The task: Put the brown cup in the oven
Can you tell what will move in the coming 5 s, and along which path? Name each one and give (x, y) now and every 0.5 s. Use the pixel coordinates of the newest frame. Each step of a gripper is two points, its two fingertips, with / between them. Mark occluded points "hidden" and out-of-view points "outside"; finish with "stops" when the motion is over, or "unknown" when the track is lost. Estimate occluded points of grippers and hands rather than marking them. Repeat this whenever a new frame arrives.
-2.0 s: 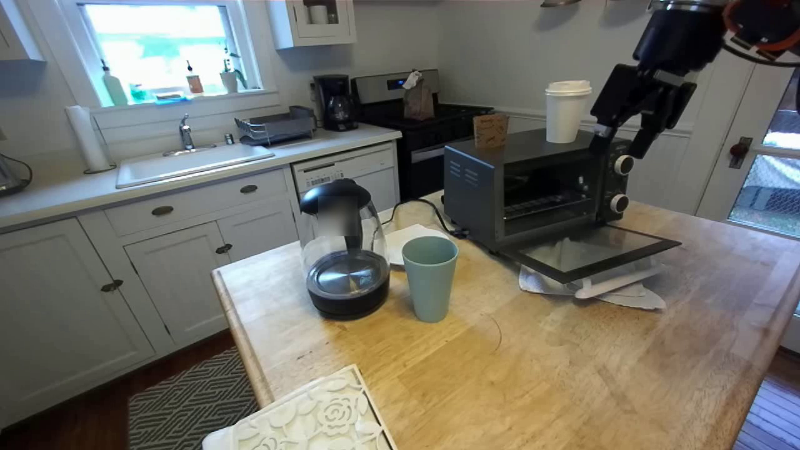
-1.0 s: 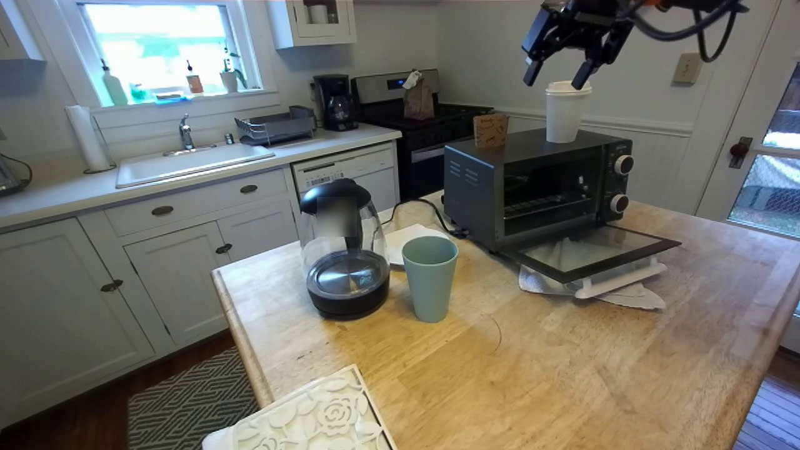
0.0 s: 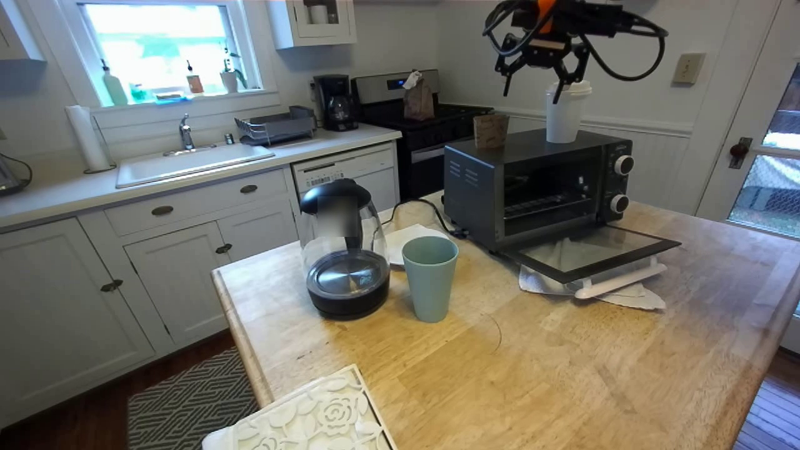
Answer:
brown paper cup: (490, 131) (490, 131) (490, 131) (491, 131) (493, 131) (508, 131) (538, 130) (593, 152) (642, 187) (642, 196) (610, 198)
gripper: (554, 102)/(509, 95) (544, 128)/(504, 116) (536, 122)/(501, 108) (522, 132)/(495, 119) (511, 134)/(501, 129) (510, 131)/(509, 131) (529, 114)/(528, 114) (618, 151)/(617, 151) (668, 190)/(667, 189) (669, 195)/(668, 195) (628, 202)/(628, 201)

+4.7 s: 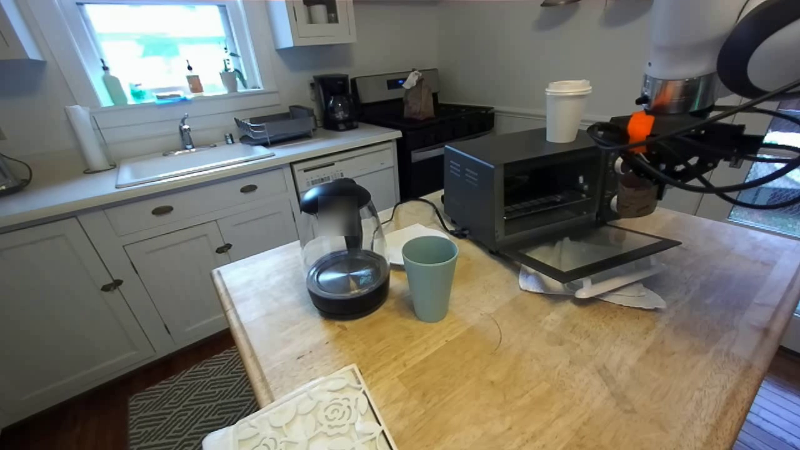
brown paper cup: (636, 195) (594, 197) (573, 197) (564, 199) (558, 194) (555, 191) (549, 191) (543, 191) (535, 186) (531, 186) (528, 185)
gripper: (656, 196)/(656, 196) (607, 201)/(606, 201) (590, 197)/(589, 197) (578, 208)/(577, 208) (571, 188)/(570, 187) (572, 193)/(571, 193) (562, 191)/(561, 191) (559, 195)/(558, 195) (550, 187)/(550, 187) stops

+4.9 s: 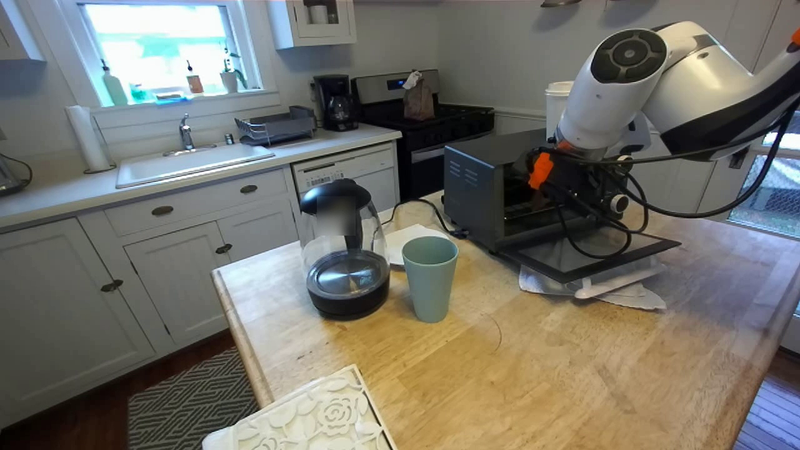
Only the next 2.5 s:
gripper: (554, 189)/(554, 189) (544, 189)/(544, 189) (540, 185)/(539, 184) (551, 203)/(537, 191) (569, 197)/(534, 176) (575, 179)/(535, 158)

